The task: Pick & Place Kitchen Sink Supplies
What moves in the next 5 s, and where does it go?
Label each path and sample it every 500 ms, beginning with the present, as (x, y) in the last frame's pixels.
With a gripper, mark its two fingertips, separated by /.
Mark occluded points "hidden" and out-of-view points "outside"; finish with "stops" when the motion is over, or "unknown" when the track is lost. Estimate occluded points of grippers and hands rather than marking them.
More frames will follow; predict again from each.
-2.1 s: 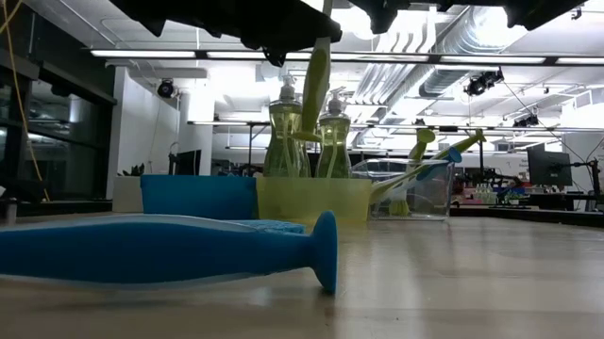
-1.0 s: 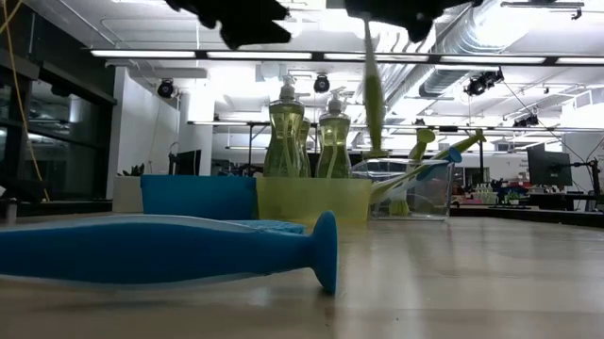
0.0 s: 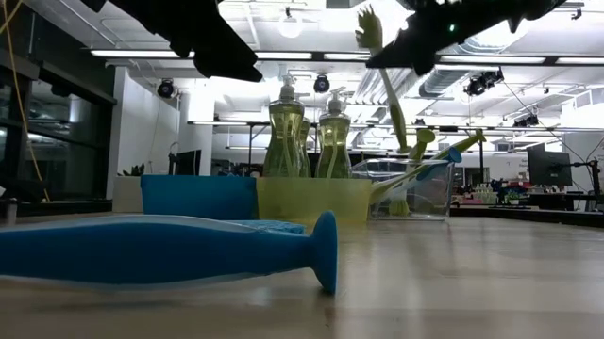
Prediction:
green dish brush: (388, 81) (388, 115) (390, 144) (389, 153) (387, 163) (380, 172) stops
robot's left gripper: (260, 76)/(255, 59) (260, 77)/(254, 60) (259, 78)/(253, 61) (258, 79)/(252, 63) (258, 79)/(252, 63) (245, 78)/(240, 61) (198, 87)/(182, 57) (164, 160)/(148, 135) (159, 204)/(160, 172) (125, 229)/(141, 184) (123, 244)/(139, 195)
robot's right gripper: (366, 64)/(367, 62) (369, 106)/(368, 102) (368, 132)/(366, 128) (380, 145)/(375, 138) (389, 142)/(381, 129) (408, 104)/(404, 93) (427, 67)/(417, 68) (437, 77)/(420, 77) (446, 93)/(424, 93) stops

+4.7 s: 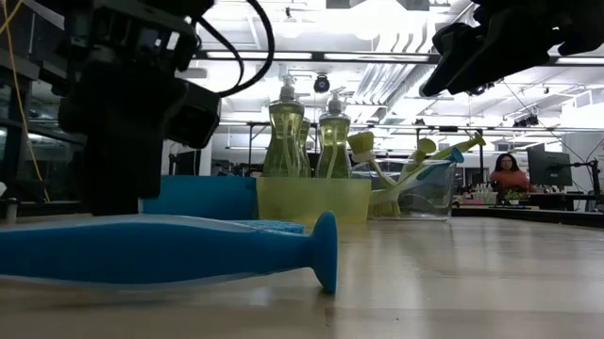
blue sponge: (213, 234) (210, 231) (208, 228) (209, 224) (203, 163) (199, 124) (201, 137) (205, 160) (211, 169) (216, 179) (216, 186)
robot's left gripper: (123, 237)/(141, 191) (123, 242)/(137, 202) (118, 237)/(121, 228) (135, 229)/(135, 228) (164, 155)/(164, 155) (175, 99)/(175, 99) (188, 117)/(188, 117) (183, 148)/(183, 148) (194, 159)/(194, 159) (198, 178)/(198, 178) (194, 181)/(202, 179)
robot's right gripper: (448, 92)/(426, 94) (452, 96)/(430, 99) (452, 96)/(430, 98) (452, 95)/(431, 99) (451, 95)/(431, 99) (450, 95)/(430, 99) (446, 96)/(428, 99) (443, 96)/(427, 99) (440, 96)/(426, 99) (435, 91)/(423, 96) (439, 90)/(426, 97)

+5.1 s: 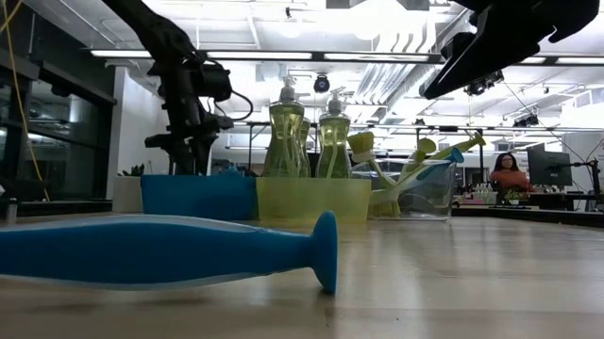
blue dish brush: (156, 251) (156, 251) (156, 251) (156, 251) (156, 251) (156, 251) (156, 251) (156, 251) (156, 250) (150, 244) (174, 188)
robot's left gripper: (191, 179)/(202, 177) (171, 157)/(185, 154) (179, 130)/(184, 121) (108, 91)/(89, 65) outside outside outside outside outside outside (60, 183)/(41, 180)
robot's right gripper: (440, 90)/(426, 97) (443, 89)/(428, 97) (444, 89)/(429, 98) (445, 90)/(429, 98) (447, 91)/(430, 99) (447, 92)/(430, 99) (446, 91)/(429, 98) (446, 91)/(429, 98) (450, 94)/(428, 96) (460, 95)/(434, 98) (478, 103)/(451, 112)

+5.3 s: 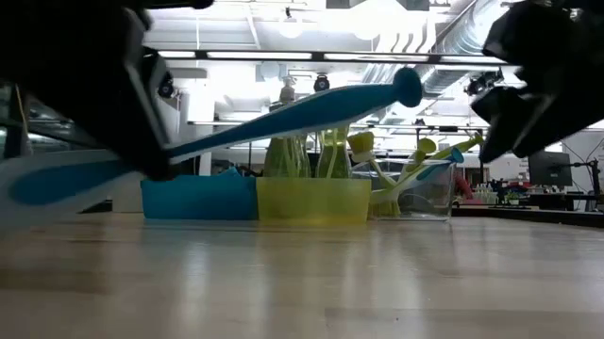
blue dish brush: (193, 148) (335, 93) (387, 63) (392, 58) (392, 58) (394, 59) (397, 64) (402, 73) (410, 76) (421, 70) (418, 77)
robot's left gripper: (166, 167)/(161, 166) (310, 116)/(313, 116) (387, 71)/(391, 69) (398, 60)/(403, 59) (398, 60)/(403, 59) (399, 60)/(403, 58) (390, 64)/(404, 60) (385, 61)/(402, 57) (310, 20)/(327, 18) (257, 61)/(273, 62) (238, 88)/(256, 94)
robot's right gripper: (513, 153)/(482, 158) (516, 100)/(477, 114) (486, 43)/(455, 60) outside outside outside outside outside outside outside (414, 37)/(416, 33)

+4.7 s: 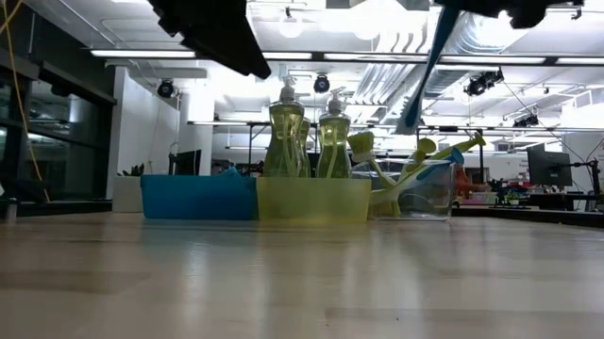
blue dish brush: (428, 66) (412, 85) (405, 120) (399, 153) (399, 153) (402, 156) (407, 157) (411, 157) stops
robot's left gripper: (250, 69)/(266, 72) (240, 100)/(257, 107) (255, 118)/(268, 114) (207, 102)/(208, 84) (194, 97)/(193, 79) (190, 100)/(194, 89) (197, 88)/(198, 75) (203, 105)/(202, 91) (198, 98)/(196, 85) (185, 83)/(175, 66) (175, 77)/(170, 59)
robot's right gripper: outside (400, 50)/(401, 47) (391, 86)/(392, 83) (381, 118)/(382, 115) (379, 121)/(380, 119) (379, 124)/(381, 120) (384, 97)/(389, 96) (388, 86)/(392, 88) (401, 52)/(405, 56) (449, 29)/(445, 44) (445, 64)/(443, 80)

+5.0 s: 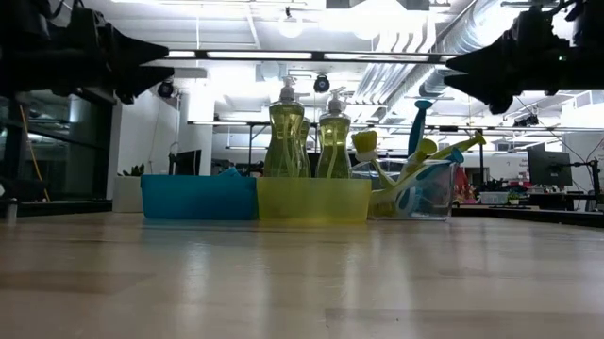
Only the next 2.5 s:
robot's left gripper: (175, 77)/(170, 59) (170, 79)/(168, 63) (169, 76)/(167, 59) (169, 88)/(169, 74) (169, 93)/(169, 78) (168, 107)/(168, 94)
robot's right gripper: (445, 64)/(443, 80) (444, 68)/(444, 81) (442, 86)/(443, 98) (443, 104)/(444, 113) stops

